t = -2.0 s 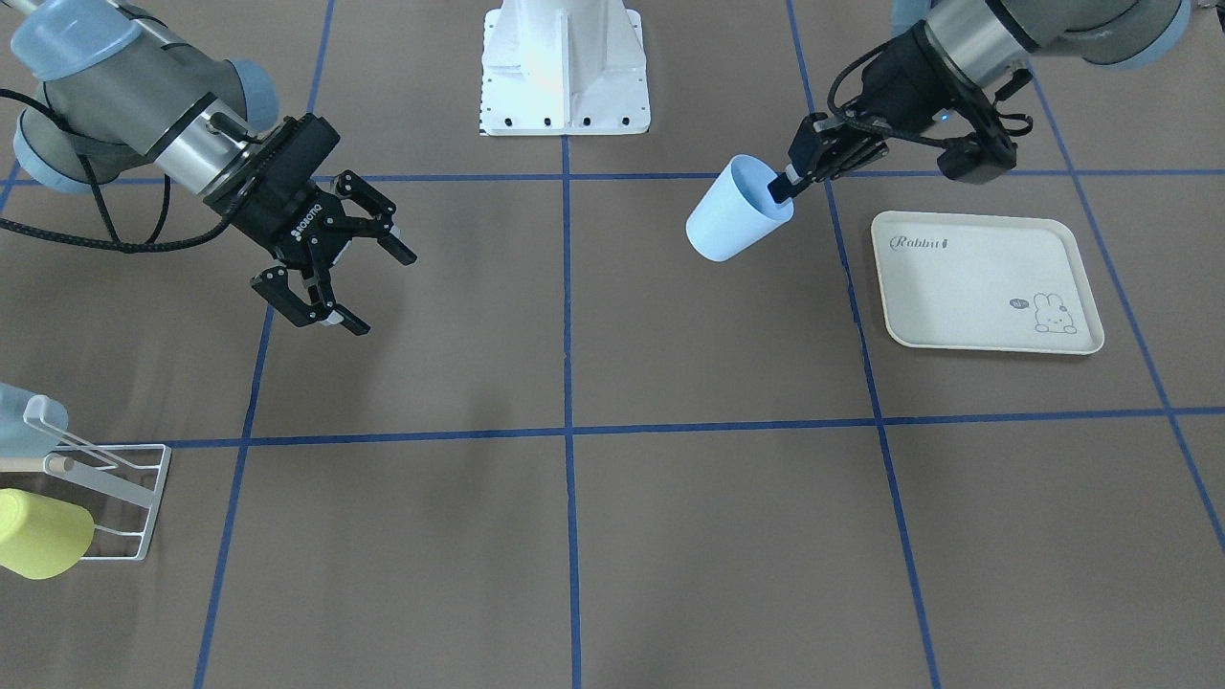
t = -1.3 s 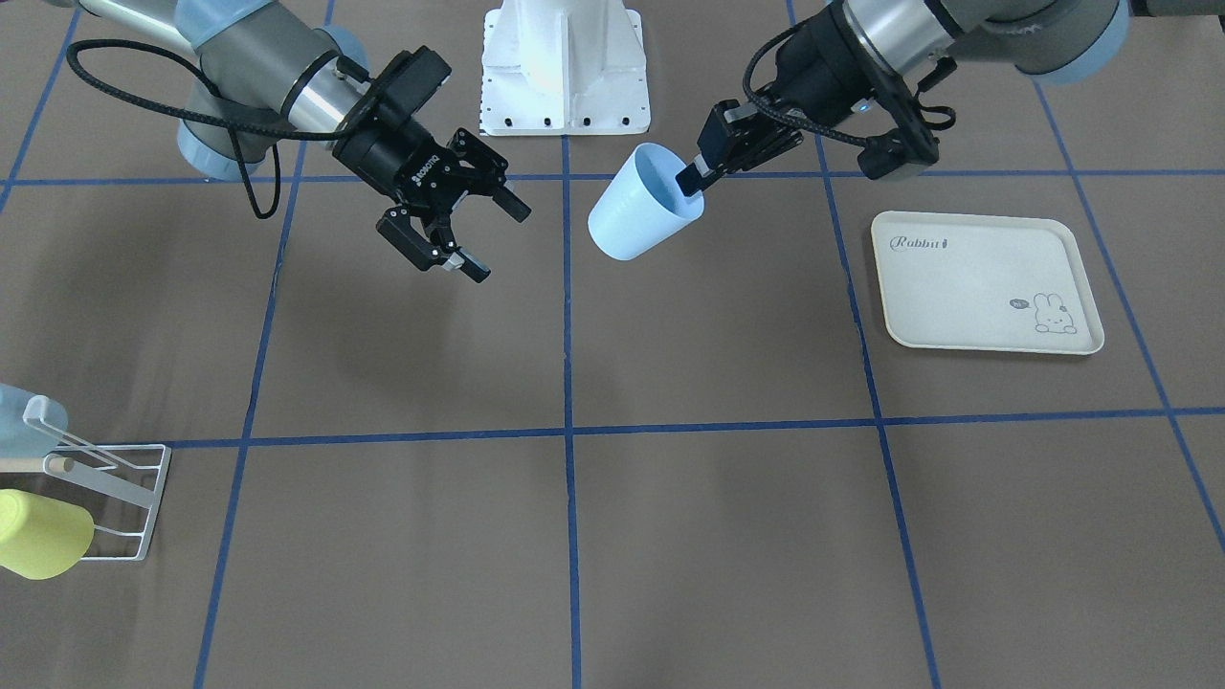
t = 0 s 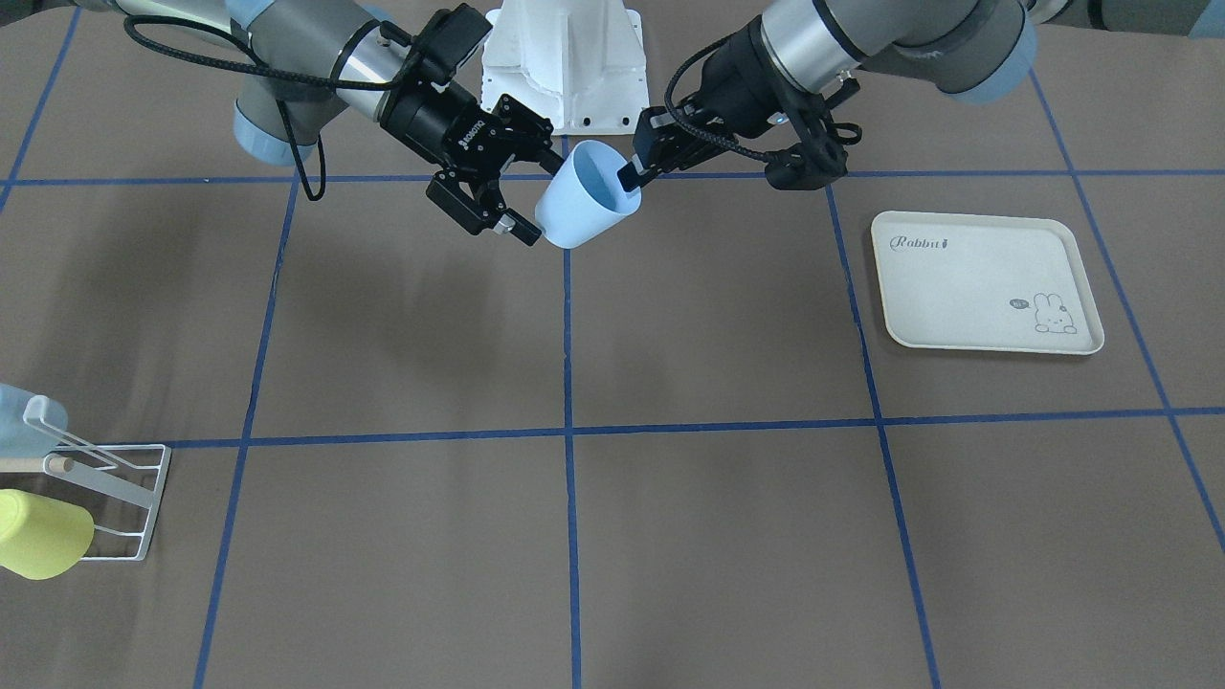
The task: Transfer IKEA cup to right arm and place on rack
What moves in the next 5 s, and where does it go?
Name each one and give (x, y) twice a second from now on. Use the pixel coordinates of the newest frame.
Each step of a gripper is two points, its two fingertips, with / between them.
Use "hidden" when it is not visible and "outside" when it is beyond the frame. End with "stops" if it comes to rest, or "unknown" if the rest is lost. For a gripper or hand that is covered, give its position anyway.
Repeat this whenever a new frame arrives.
light blue cup: (588, 193) (574, 182) (564, 184) (558, 194) (551, 204) (511, 225) (441, 254) (339, 282) (156, 304) (51, 322) (12, 343)
robot's left gripper: (624, 180)/(623, 180) (610, 167)/(609, 167) (608, 168)/(607, 168) (608, 170)/(607, 170) (629, 167)/(595, 162) (735, 223)/(679, 216) (849, 279)/(793, 272) (946, 296)/(883, 286) (1028, 303)/(956, 290) (1027, 296)/(955, 282) (1023, 295)/(952, 281)
robot's right gripper: (573, 183)/(538, 237) (573, 193)/(539, 240) (575, 188)/(542, 234) (574, 193)/(546, 232) (566, 205)/(539, 241) (518, 262)/(486, 296) (424, 283)/(388, 313) (266, 283)/(235, 313) (99, 296)/(81, 332) outside outside

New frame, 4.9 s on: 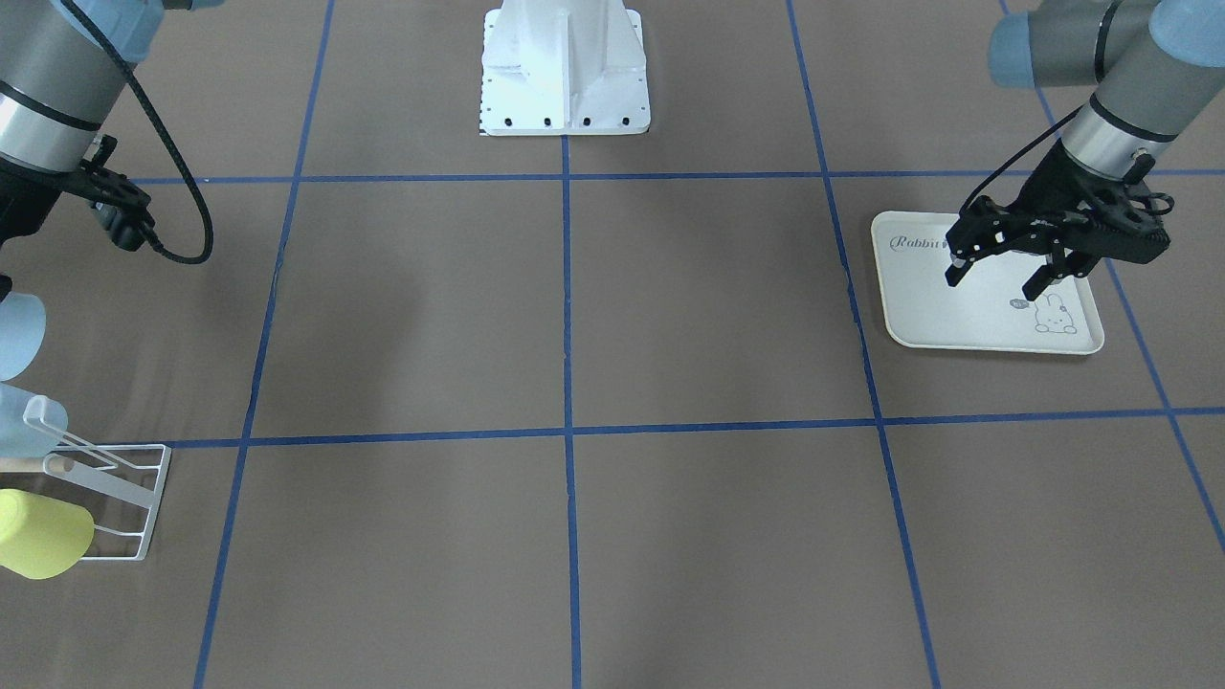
light blue cup: (8, 335) (25, 369) (29, 383) (32, 394) (35, 404) (46, 411) (56, 417) (63, 422) stops
robot's left gripper: (1024, 295)/(952, 281) (1020, 295)/(949, 281) (1019, 295)/(948, 281) (1018, 295)/(947, 281) (1018, 295)/(947, 281) (1018, 296)/(947, 282) (1017, 296)/(946, 282) (1019, 295)/(948, 282) (1080, 295)/(1003, 280) outside/(1151, 257) outside
robot's right gripper: outside outside outside outside outside outside outside/(19, 455) outside/(25, 445) (15, 355)/outside (66, 324)/outside (65, 313)/outside

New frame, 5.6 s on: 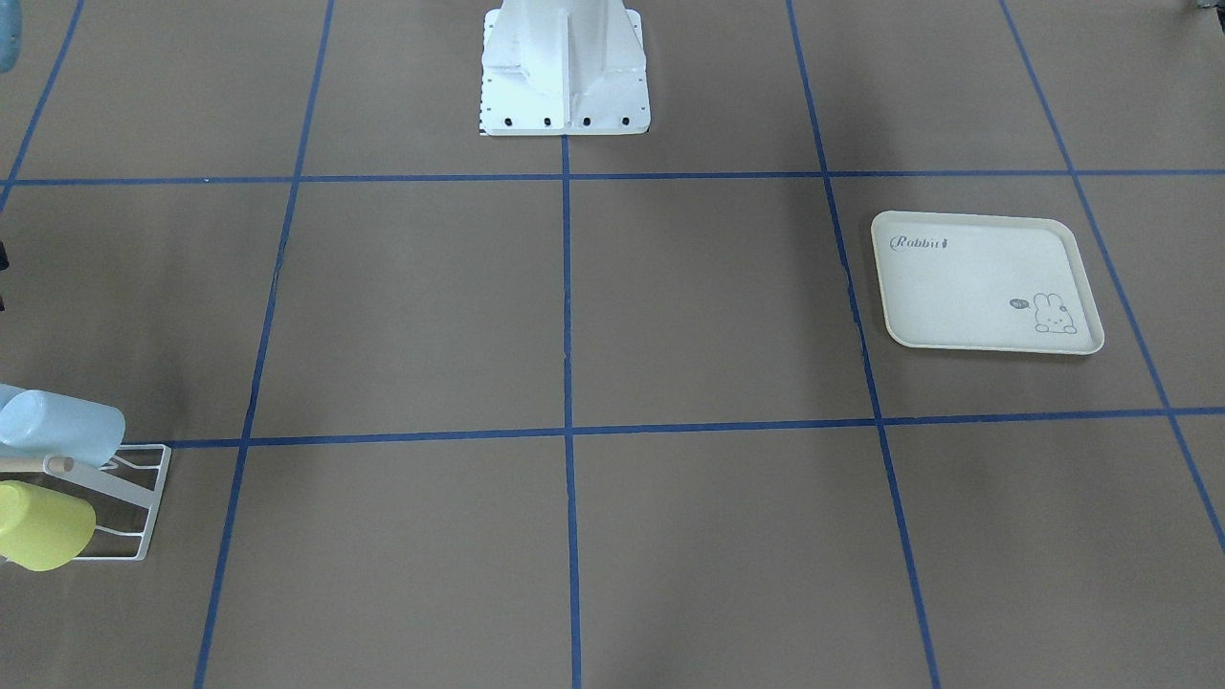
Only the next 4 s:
robot's right gripper: (0, 307)/outside outside outside outside outside outside stops

